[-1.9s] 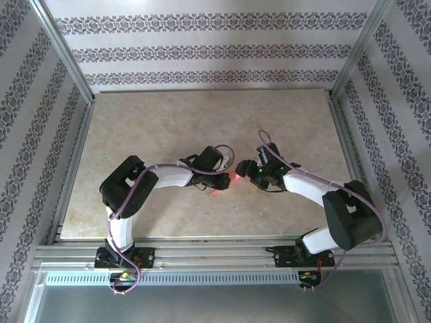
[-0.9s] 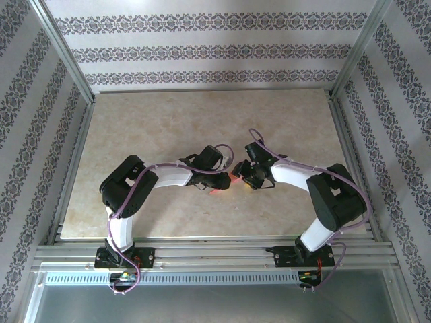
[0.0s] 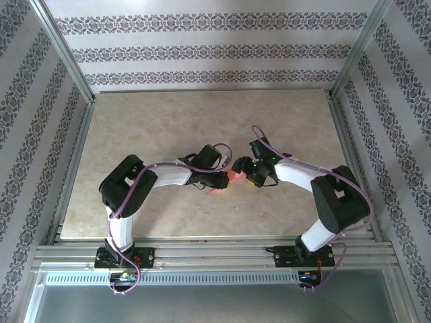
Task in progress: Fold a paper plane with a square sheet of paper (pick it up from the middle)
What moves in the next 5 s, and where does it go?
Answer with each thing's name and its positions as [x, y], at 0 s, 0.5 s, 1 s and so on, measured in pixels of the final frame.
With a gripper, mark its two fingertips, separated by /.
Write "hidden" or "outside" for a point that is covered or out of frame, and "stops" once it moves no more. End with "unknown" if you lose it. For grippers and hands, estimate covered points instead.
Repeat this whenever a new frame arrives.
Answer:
robot's left gripper: [225, 184]/[226, 184] [225, 184]/[226, 184] [225, 184]/[226, 185] [225, 184]/[226, 185] [225, 184]/[227, 185] [225, 184]/[226, 185] [226, 185]/[227, 185] [226, 185]/[227, 185] [226, 185]/[228, 185] [220, 185]/[225, 186] [216, 184]/[220, 185]
robot's right gripper: [235, 170]/[248, 180] [237, 168]/[242, 171] [231, 173]/[232, 174] [233, 176]/[234, 176] stops

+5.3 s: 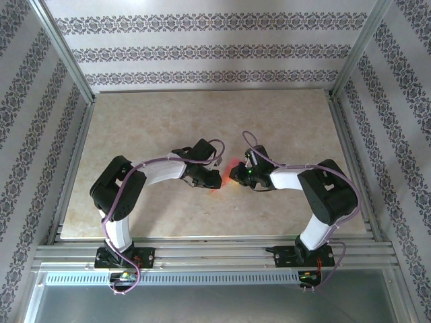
pink folded paper plane: [228, 173] [227, 172] [226, 171] [225, 170] [224, 168] [223, 165] stops
robot's left gripper: [216, 187]/[219, 187] [217, 187]/[219, 187] [217, 189]/[218, 189] [217, 189]/[219, 189] [215, 189]/[219, 189] [215, 181]/[220, 182] [215, 180]/[222, 182] [215, 180]/[222, 182] [216, 180]/[226, 182] [218, 183]/[226, 184] [220, 181]/[223, 181]
robot's right gripper: [231, 176]/[232, 177] [227, 176]/[228, 177] [225, 174]/[227, 175] stops

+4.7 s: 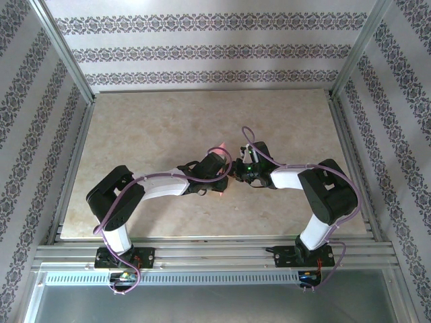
pink folded paper plane: [221, 165] [221, 165] [221, 166] [223, 168] [225, 171] [227, 172] stops
robot's left gripper: [220, 182]/[225, 183] [218, 180]/[224, 182] [218, 182]/[223, 184] [220, 184]/[220, 184] [220, 184]/[221, 184] [222, 188]/[222, 188] stops

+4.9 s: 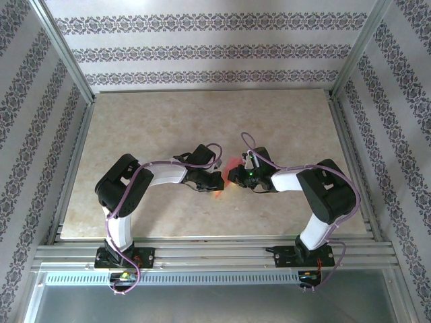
robot's left gripper: [221, 190]/[223, 189] [220, 189]/[223, 189] [218, 191]/[220, 191] [218, 191]/[219, 191] [214, 178]/[219, 178] [221, 187]/[223, 187] [225, 186]/[226, 186] [222, 189]/[223, 188] [221, 188]/[222, 188] [219, 190]/[220, 190] [217, 192]/[217, 192]

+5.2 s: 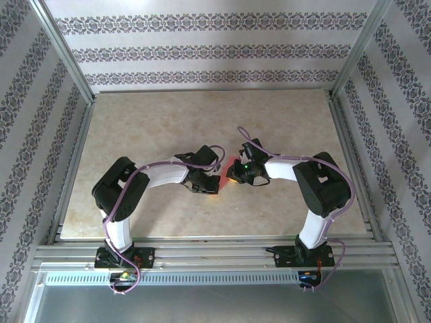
robot's left gripper: [216, 193]/[216, 193] [217, 188]/[217, 188] [217, 192]/[218, 192] [216, 193]/[216, 193] [210, 196]/[211, 196] [222, 187]/[222, 187] [221, 187]/[222, 187] [221, 186]/[221, 186] [224, 178]/[224, 178] [221, 180]/[221, 180] [219, 182]/[219, 182]

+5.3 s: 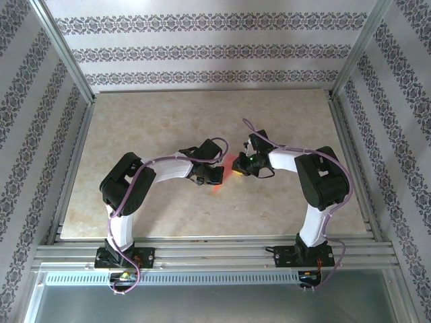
robot's left gripper: [219, 182]/[219, 182] [219, 183]/[219, 183] [218, 183]/[219, 183] [218, 183]/[218, 183] [218, 183]/[218, 184] [210, 168]/[217, 169] [164, 169]/[185, 165] [149, 178]/[170, 171] [151, 177]/[171, 170] stops
robot's right gripper: [233, 169]/[235, 170] [243, 154]/[244, 154] [227, 167]/[228, 168] [232, 163]/[233, 164] [249, 152]/[250, 152] [254, 142]/[261, 147] [225, 162]/[238, 165] [215, 165]/[228, 165] [217, 168]/[229, 168] [223, 171]/[229, 171] [229, 168]/[229, 168]

